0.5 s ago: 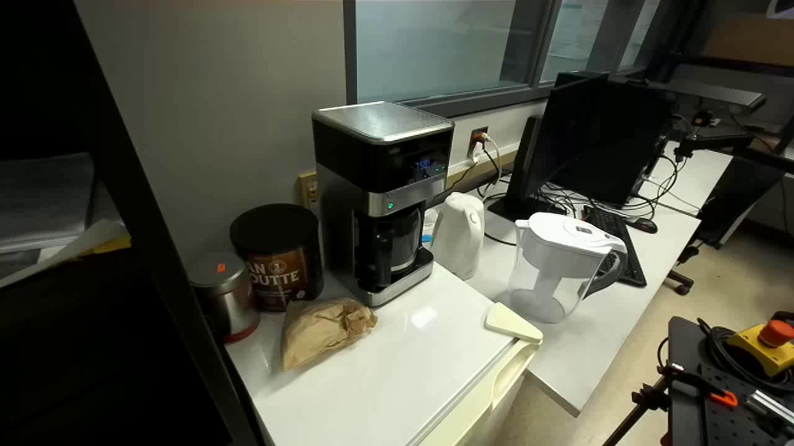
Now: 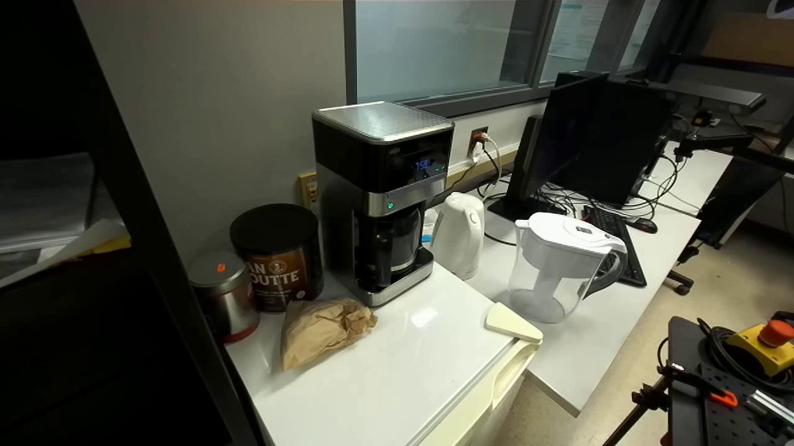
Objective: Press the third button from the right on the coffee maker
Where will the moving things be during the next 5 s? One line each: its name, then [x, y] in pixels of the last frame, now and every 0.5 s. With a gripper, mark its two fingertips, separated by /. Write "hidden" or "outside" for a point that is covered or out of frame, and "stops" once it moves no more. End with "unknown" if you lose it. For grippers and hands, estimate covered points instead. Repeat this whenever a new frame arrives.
black robot gripper: outside outside outside [653, 205]/[662, 212] [596, 203]/[604, 208] [558, 204]/[564, 209] [520, 205]/[527, 210] [488, 200]/[493, 205] [459, 192]/[463, 197] [438, 185]/[442, 190] [431, 182]/[434, 187]

